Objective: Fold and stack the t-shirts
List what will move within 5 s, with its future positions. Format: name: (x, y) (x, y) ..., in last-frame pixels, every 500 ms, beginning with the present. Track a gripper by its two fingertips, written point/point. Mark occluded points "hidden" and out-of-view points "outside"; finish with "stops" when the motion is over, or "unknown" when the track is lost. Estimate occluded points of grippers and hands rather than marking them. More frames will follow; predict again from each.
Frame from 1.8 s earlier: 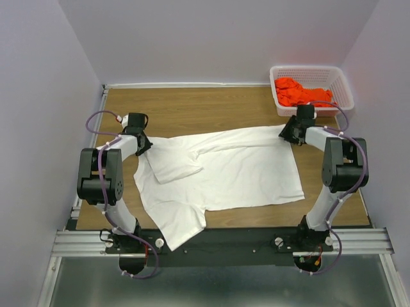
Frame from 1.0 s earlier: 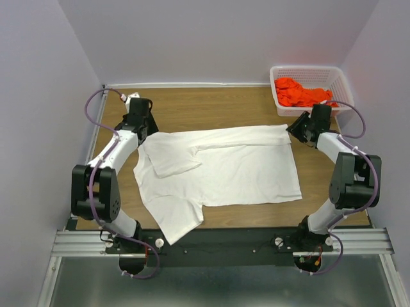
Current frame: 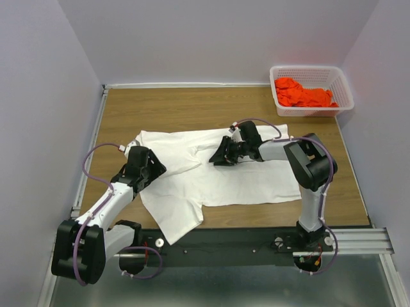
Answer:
robot's left gripper: (153, 175)/(164, 167) (156, 173)/(166, 166) (157, 175)/(167, 169) (163, 171)/(163, 171) (162, 174)/(162, 174) (155, 176)/(168, 169) (159, 183)/(172, 175) (164, 181)/(171, 178) (166, 181)/(168, 180) (166, 182)/(166, 182) (164, 184)/(164, 184)
robot's right gripper: (209, 161)/(213, 164) (198, 159)/(202, 162) (195, 161)/(199, 164) (197, 162)/(197, 162) (198, 162)/(198, 162) (198, 161)/(201, 163) (199, 160)/(202, 162) (199, 163)/(203, 164) (199, 163)/(201, 164) (201, 162)/(201, 162) (205, 167)/(207, 167)

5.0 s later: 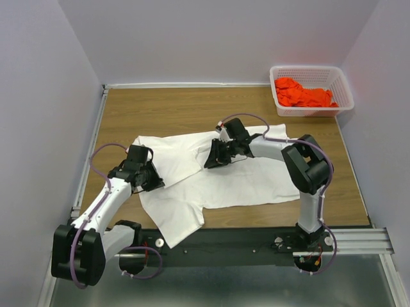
robot's left gripper: (164, 184)/(164, 184) (153, 172)/(164, 167) (179, 139)/(193, 141) (212, 135)/(218, 140) (217, 146)/(221, 150) (219, 150)/(220, 150) (220, 149)/(220, 149) (220, 152)/(220, 152) (220, 152)/(220, 152) (192, 128)/(197, 130) (163, 151)/(166, 150)
robot's right gripper: (205, 166)/(207, 167) (247, 135)/(253, 138) (266, 135)/(272, 139) (268, 142)/(274, 146) (268, 144)/(274, 148) (267, 146)/(274, 150) (270, 141)/(276, 145) (273, 142)/(278, 147) (272, 141)/(275, 145) (272, 131)/(276, 135) (279, 139)/(282, 142)

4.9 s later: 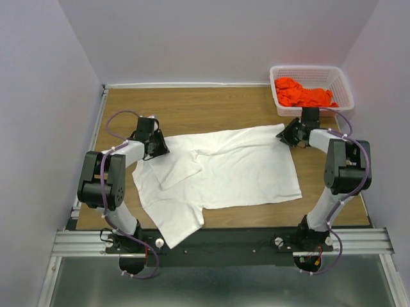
white t-shirt: (213, 177) (208, 172) (206, 171) (206, 171) (210, 161) stops
robot's left gripper: (165, 151)/(168, 150) (160, 146)/(164, 145) (154, 141)/(162, 137) (155, 144)/(163, 140) (161, 136)/(168, 132) (152, 134)/(162, 128) (137, 174)/(149, 165) (139, 184)/(147, 177) (142, 183)/(144, 181) (143, 182)/(143, 182) (144, 180)/(144, 180)
robot's right gripper: (277, 137)/(280, 140) (289, 141)/(292, 144) (287, 136)/(290, 140) (269, 134)/(272, 137) (275, 122)/(278, 124) (279, 119)/(284, 122) (275, 143)/(283, 148) (274, 147)/(281, 152) (274, 148)/(282, 153) (277, 158)/(285, 163) (294, 173)/(301, 179)

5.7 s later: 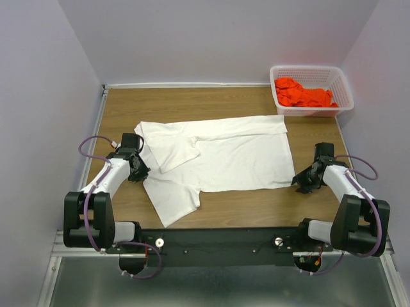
white t-shirt: (210, 161) (210, 161) (210, 161) (211, 159) (210, 151) (211, 146) stops
robot's left gripper: (145, 177)/(145, 177) (145, 177)/(145, 177) (145, 177)/(145, 177) (145, 168)/(145, 168) (145, 151)/(145, 151) (143, 150)/(143, 150) (141, 149)/(141, 149) (142, 152)/(142, 152) (132, 154)/(144, 146) (150, 167)/(164, 162) (166, 181)/(175, 180)
robot's right gripper: (293, 184)/(297, 189) (292, 180)/(296, 185) (294, 185)/(294, 185) (296, 175)/(296, 175) (299, 153)/(299, 153) (294, 146)/(294, 146) (293, 138)/(293, 138) (288, 140)/(288, 140) (278, 130)/(286, 135) (261, 136)/(277, 142) (260, 144)/(275, 150)

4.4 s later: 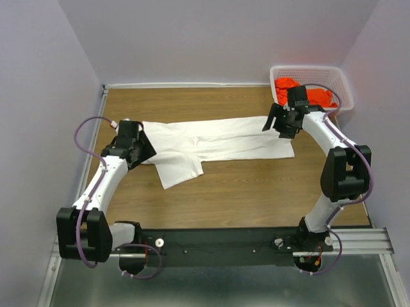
robot's left gripper: (140, 160)/(153, 153) (164, 179)/(174, 177) (173, 180)/(173, 180) (174, 144)/(174, 144) (176, 115)/(176, 115) (162, 124)/(177, 121) (142, 141)/(152, 136) (136, 162)/(140, 158) (131, 160)/(142, 151) (166, 156)/(178, 152) (169, 161)/(181, 159)
robot's right gripper: (264, 130)/(279, 136) (261, 143)/(276, 149) (259, 145)/(274, 151) (259, 145)/(273, 151) (257, 145)/(271, 149) (251, 142)/(263, 146) (252, 142)/(263, 145) (274, 149)/(280, 153) (260, 144)/(266, 146) (220, 152)/(224, 152) (213, 151)/(217, 151)

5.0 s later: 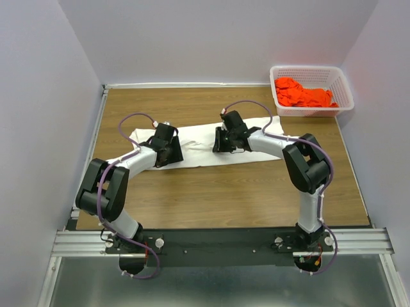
robot's left gripper: (169, 161)/(181, 159) (167, 163)/(179, 160) (155, 158)/(167, 154) (140, 168)/(150, 162) (139, 151)/(151, 144) (153, 126)/(161, 123) (162, 130)/(169, 128) (166, 130)/(168, 129) stops
robot's right gripper: (213, 151)/(217, 151) (223, 122)/(227, 122) (259, 140)/(263, 141) (277, 152)/(280, 154) (272, 142)/(277, 145) (231, 133)/(237, 136) (224, 137)/(229, 139) (215, 138)/(221, 140) (196, 143)/(203, 145) (188, 144)/(195, 148) (186, 146)/(192, 150)

